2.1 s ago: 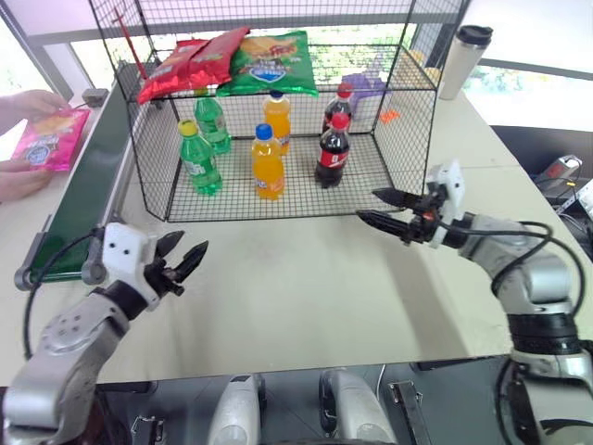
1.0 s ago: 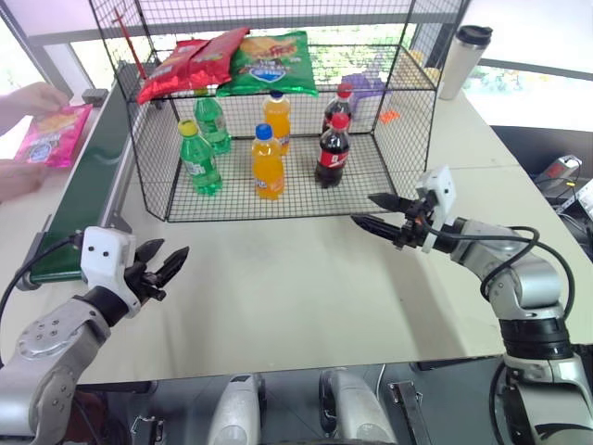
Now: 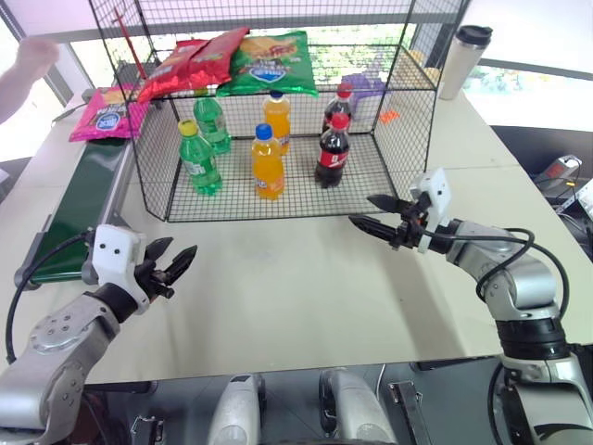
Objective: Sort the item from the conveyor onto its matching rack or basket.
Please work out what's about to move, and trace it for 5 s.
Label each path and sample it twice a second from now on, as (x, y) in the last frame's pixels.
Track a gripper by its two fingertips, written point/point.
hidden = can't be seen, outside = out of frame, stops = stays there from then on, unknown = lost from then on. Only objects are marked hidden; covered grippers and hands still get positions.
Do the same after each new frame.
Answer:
pink chip bag: (111, 113) (99, 142) (82, 175) (63, 216) (54, 241) (57, 237) (53, 249) (51, 255) (48, 265) (45, 261) (49, 265)
left gripper: (173, 237)/(197, 246) (147, 230)/(175, 240) outside outside (23, 294)/(7, 296) (38, 276)/(28, 272) (37, 291)/(21, 277) (20, 286)/(12, 273) outside (15, 327)/(0, 320) outside
right gripper: (367, 197)/(348, 217) (361, 186)/(344, 206) (303, 175)/(292, 199) (276, 187)/(268, 215) (282, 192)/(271, 220) (286, 191)/(275, 218) (287, 189)/(276, 216) (289, 188)/(277, 214) (286, 192)/(273, 217) (299, 186)/(284, 209) (303, 183)/(287, 206)

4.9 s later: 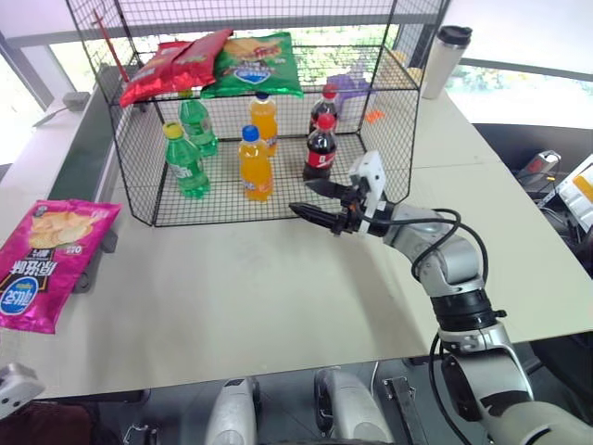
pink chip bag: (49, 264) (47, 270) (45, 261) (44, 255) hidden (87, 98) (177, 115) (252, 131) (264, 140) (309, 117) (366, 63)
left gripper: outside outside (15, 284)/(8, 274) (17, 282)/(11, 274) outside outside outside (211, 165)/(217, 172) (218, 166)/(225, 173) (180, 157)/(189, 176) (166, 152)/(178, 171)
right gripper: (304, 183)/(288, 206) (301, 185)/(284, 207) (306, 181)/(290, 201) (306, 176)/(290, 196) (321, 151)/(307, 174) (347, 119)/(339, 146) (352, 118)/(352, 149) (357, 123)/(359, 156) (332, 144)/(328, 156) (356, 125)/(352, 130) (407, 70)/(404, 71)

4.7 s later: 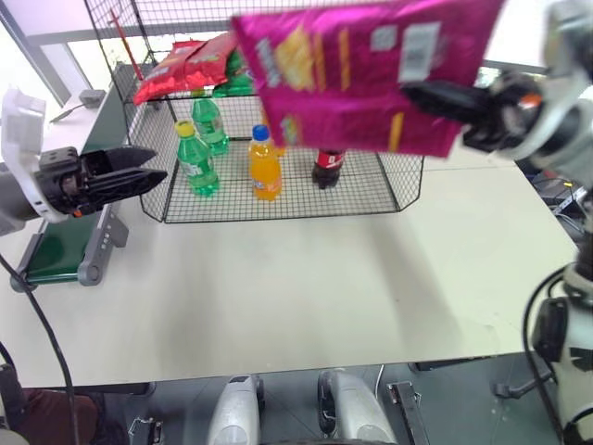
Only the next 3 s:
pink chip bag: (363, 76) (368, 54) (372, 33) (369, 43) (365, 50) (359, 59) (352, 69)
left gripper: (158, 152)/(169, 173) (171, 151)/(184, 169) (185, 151)/(200, 165) (196, 150)/(212, 162) (196, 154)/(213, 165) stops
right gripper: (404, 85)/(399, 89) (409, 60)/(407, 59) (413, 36)/(414, 29) (409, 39)/(411, 28) (385, 56)/(386, 46) (376, 66)/(374, 46) (376, 71)/(372, 33)

